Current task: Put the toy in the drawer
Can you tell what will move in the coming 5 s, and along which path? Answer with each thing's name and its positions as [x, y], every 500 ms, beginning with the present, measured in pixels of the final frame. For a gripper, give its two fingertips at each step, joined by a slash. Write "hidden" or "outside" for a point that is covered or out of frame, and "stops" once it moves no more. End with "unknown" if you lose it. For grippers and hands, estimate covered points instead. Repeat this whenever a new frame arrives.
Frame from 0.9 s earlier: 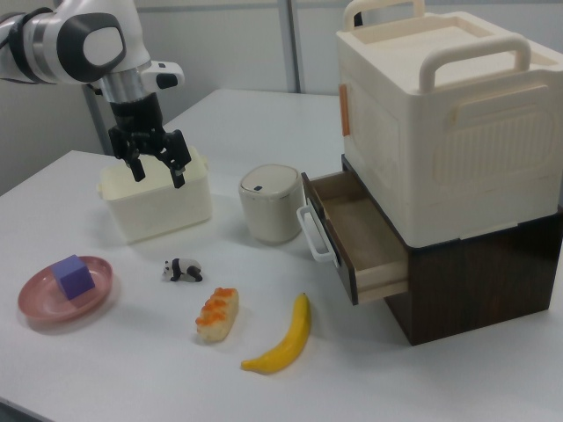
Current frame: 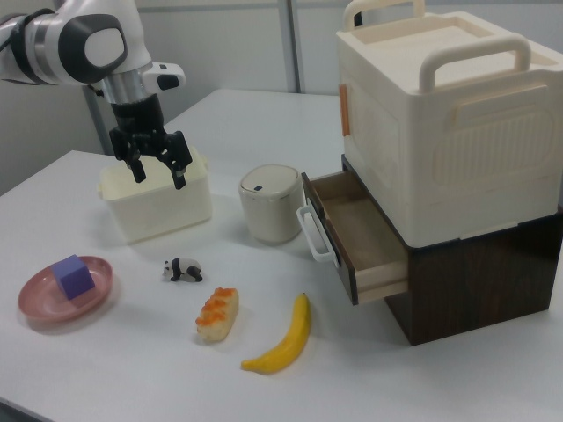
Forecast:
panda toy: [183, 270] [183, 270] [183, 270] [183, 270] [183, 270] [182, 270] [180, 271] [178, 272] [177, 257] [199, 232] [230, 205]
gripper: [181, 186]/[144, 181] [177, 193]/[144, 184] [177, 199]/[154, 182] [185, 235]/[172, 214] [192, 263]/[184, 240] [191, 274]/[184, 254] [191, 276]/[186, 261] [191, 274]/[187, 263] [192, 263]/[186, 253] [198, 210]/[189, 201] [223, 178]/[211, 171]

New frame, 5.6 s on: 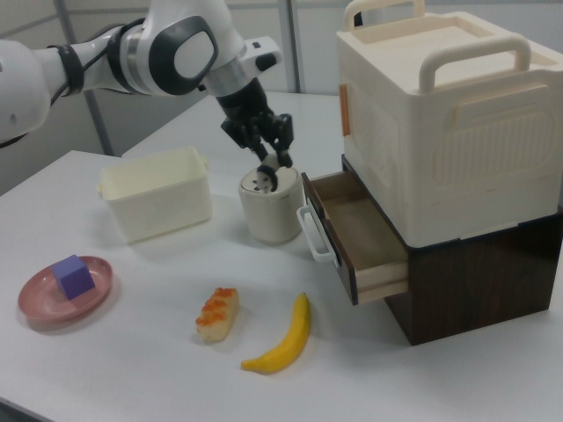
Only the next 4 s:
panda toy: [270, 171] [320, 171] [326, 183] [331, 196] [335, 204] stops
gripper: [288, 162]/[270, 162] [333, 156]/[313, 162] [360, 176]/[336, 187] [356, 168]/[325, 180] [292, 167]/[264, 171] [235, 169]/[199, 166] [210, 164]/[174, 160] [206, 166]/[171, 157] [201, 169]/[167, 160]

